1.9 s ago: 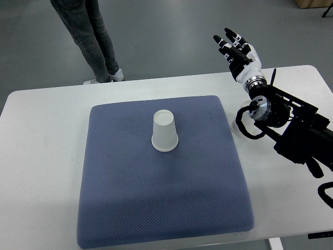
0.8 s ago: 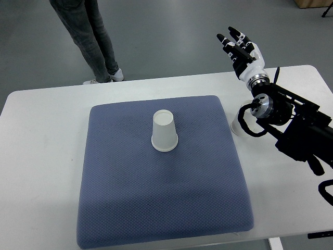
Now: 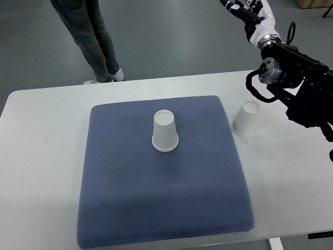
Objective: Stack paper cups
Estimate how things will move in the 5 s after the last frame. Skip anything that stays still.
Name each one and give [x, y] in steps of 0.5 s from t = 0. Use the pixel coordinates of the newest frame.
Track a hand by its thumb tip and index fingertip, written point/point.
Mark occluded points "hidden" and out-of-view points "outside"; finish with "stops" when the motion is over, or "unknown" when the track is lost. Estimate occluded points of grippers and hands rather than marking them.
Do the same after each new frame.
white paper cup: [245, 119] [245, 119] [245, 119] [245, 119] [245, 119] [246, 119] [246, 119] [246, 119] [243, 112] [238, 101] [232, 90]
black and white robot hand: [221, 1]/[235, 0] [244, 39]/[246, 18] [249, 67]/[243, 49] [254, 95]/[240, 81] [256, 115]/[238, 103] [255, 122]/[238, 110] [254, 127]/[238, 115] [249, 126]/[236, 117] [242, 117]/[232, 110] [235, 104]/[226, 98] [228, 92]/[219, 85]

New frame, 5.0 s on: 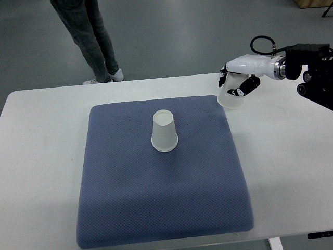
white paper cup: [233, 90] [210, 95] [187, 99] [164, 104] [165, 109] [164, 111] [165, 113] [165, 115] [165, 121] [164, 129] [164, 129]
black and white robot hand: [228, 92]/[220, 85] [206, 96]/[196, 90] [184, 101]/[173, 95] [161, 106]/[149, 101] [162, 111]/[151, 106] [160, 114]/[149, 108] [162, 116]/[149, 109] [162, 117]/[148, 111] [161, 119]/[145, 111] [161, 111]/[145, 98] [165, 68]/[159, 48]

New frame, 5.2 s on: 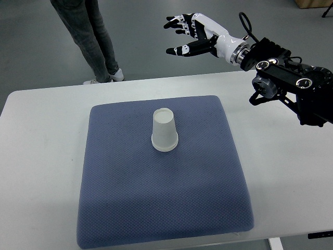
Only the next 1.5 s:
black and white robot hand: [167, 51]/[164, 27] [203, 30]/[211, 15] [218, 24]/[228, 18] [210, 31]/[220, 25]

